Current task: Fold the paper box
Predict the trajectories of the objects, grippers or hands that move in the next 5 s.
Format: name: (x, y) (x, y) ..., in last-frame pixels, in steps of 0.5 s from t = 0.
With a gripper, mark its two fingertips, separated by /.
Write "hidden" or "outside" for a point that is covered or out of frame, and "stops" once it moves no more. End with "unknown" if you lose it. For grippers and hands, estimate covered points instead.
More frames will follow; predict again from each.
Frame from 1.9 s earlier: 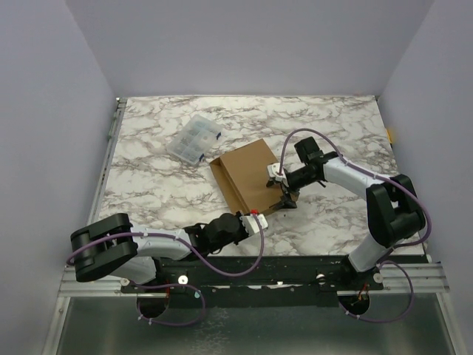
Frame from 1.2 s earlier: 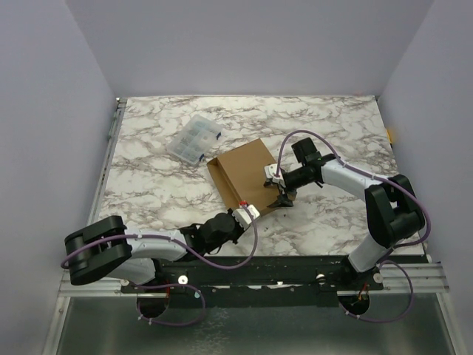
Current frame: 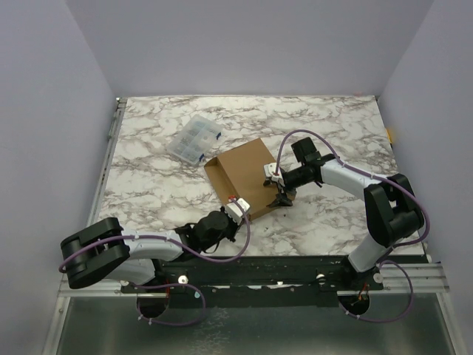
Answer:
brown cardboard box: (250, 177) (251, 175) (251, 174) (253, 175) (253, 175) (257, 174) (264, 171) stops
robot's left gripper: (245, 220)/(245, 220) (250, 215)/(250, 215) (251, 206)/(255, 209) (221, 178)/(238, 180) (208, 195)/(208, 195) (226, 182)/(226, 182) (236, 179)/(236, 179) (224, 194)/(225, 194) (246, 209)/(246, 209) (256, 206)/(256, 206) (254, 208)/(254, 208)
robot's right gripper: (270, 205)/(265, 185) (270, 203)/(266, 183) (270, 202)/(266, 181) (272, 197)/(269, 175) (286, 154)/(289, 152) (280, 166)/(282, 165) (284, 163)/(285, 162) (284, 165)/(285, 164) (284, 166)/(285, 165) (286, 163)/(287, 162) (287, 164)/(288, 163)

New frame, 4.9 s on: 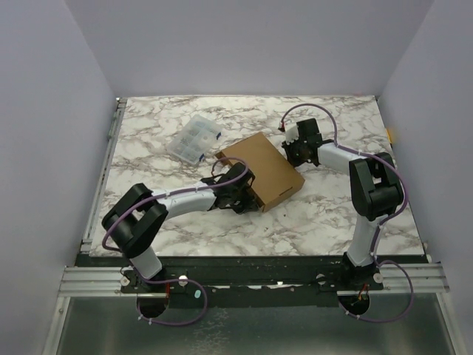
robot's left gripper: (256, 206)/(256, 206) (259, 223)/(260, 223) (265, 217)/(265, 217) (262, 210)/(262, 210) (249, 207)/(249, 207) (217, 181)/(217, 181) (214, 156)/(214, 156) (222, 148)/(222, 148) (221, 148)/(222, 148) (219, 176)/(220, 175) (244, 204)/(244, 204)
robot's right gripper: (287, 162)/(289, 162) (285, 165)/(287, 164) (286, 164)/(288, 163) (290, 163)/(291, 162) (289, 167)/(291, 165) (280, 161)/(283, 158) (275, 153)/(278, 151) (272, 153)/(275, 151) (275, 153)/(278, 150) (287, 169)/(292, 167) (285, 176)/(289, 173)

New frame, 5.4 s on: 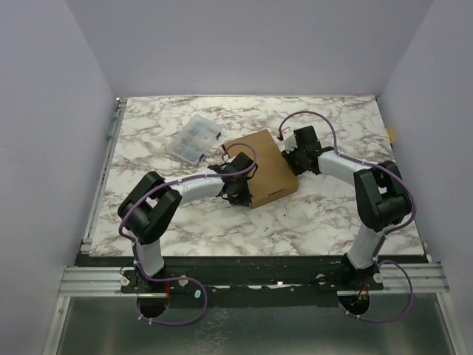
robot's left gripper: (249, 203)/(249, 203) (239, 215)/(239, 215) (248, 209)/(248, 209) (247, 204)/(247, 204) (251, 204)/(251, 204) (233, 200)/(233, 200) (223, 179)/(223, 179) (226, 153)/(226, 153) (220, 155)/(220, 155) (227, 138)/(227, 138) (233, 138)/(233, 138)
robot's right gripper: (290, 171)/(294, 168) (285, 177)/(289, 174) (286, 176)/(289, 173) (291, 171)/(294, 169) (292, 172)/(295, 169) (286, 176)/(290, 174) (284, 175)/(288, 173) (278, 167)/(282, 164) (287, 164)/(292, 161) (284, 151)/(289, 149) (282, 150)/(286, 147)

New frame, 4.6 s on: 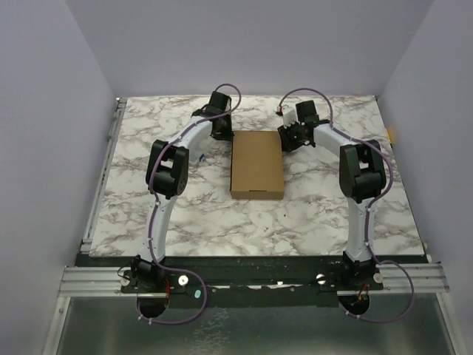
brown cardboard box: (257, 165) (258, 166) (260, 169) (261, 171) (262, 172) (265, 170) (268, 166) (270, 164) (271, 164) (260, 165) (228, 171)
robot's left gripper: (231, 139)/(231, 139) (232, 140)/(232, 140) (227, 144)/(227, 144) (230, 140)/(230, 140) (223, 131)/(224, 131) (218, 194)/(224, 192) (239, 178)/(240, 178) (239, 171)/(240, 170) (234, 169)/(236, 169) (243, 173)/(244, 173) (269, 139)/(270, 139)
robot's right gripper: (281, 150)/(286, 147) (283, 150)/(287, 147) (282, 150)/(287, 147) (282, 151)/(286, 147) (291, 158)/(299, 153) (283, 168)/(297, 158) (298, 167)/(306, 165) (294, 171)/(302, 169) (293, 166)/(300, 164) (289, 166)/(296, 165) (252, 186)/(257, 184)

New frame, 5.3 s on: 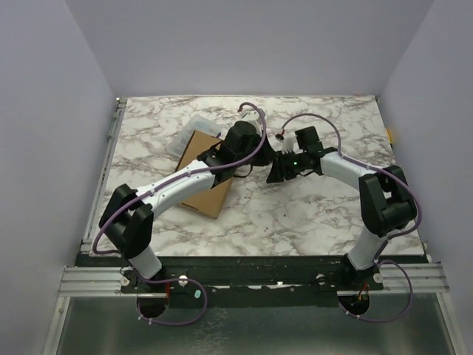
brown cardboard box: (205, 175) (207, 176) (208, 177) (211, 177) (225, 175) (247, 169) (260, 173) (266, 175) stops
robot's left gripper: (275, 153)/(276, 153) (165, 151)/(189, 143) (157, 182)/(169, 167) (173, 175)/(177, 161) (196, 170)/(198, 159) (249, 158)/(252, 150) (277, 151)/(284, 144) (217, 161)/(230, 157) (235, 197)/(240, 195) (181, 141)/(202, 135) (181, 134)/(202, 130)
robot's right gripper: (266, 181)/(273, 179) (252, 163)/(259, 157) (239, 164)/(245, 162) (239, 169)/(245, 168) (243, 169)/(249, 168) (251, 173)/(258, 172) (294, 163)/(304, 161) (307, 174)/(312, 172) (296, 191)/(298, 190) (327, 144)/(352, 135) (335, 123)/(363, 117)

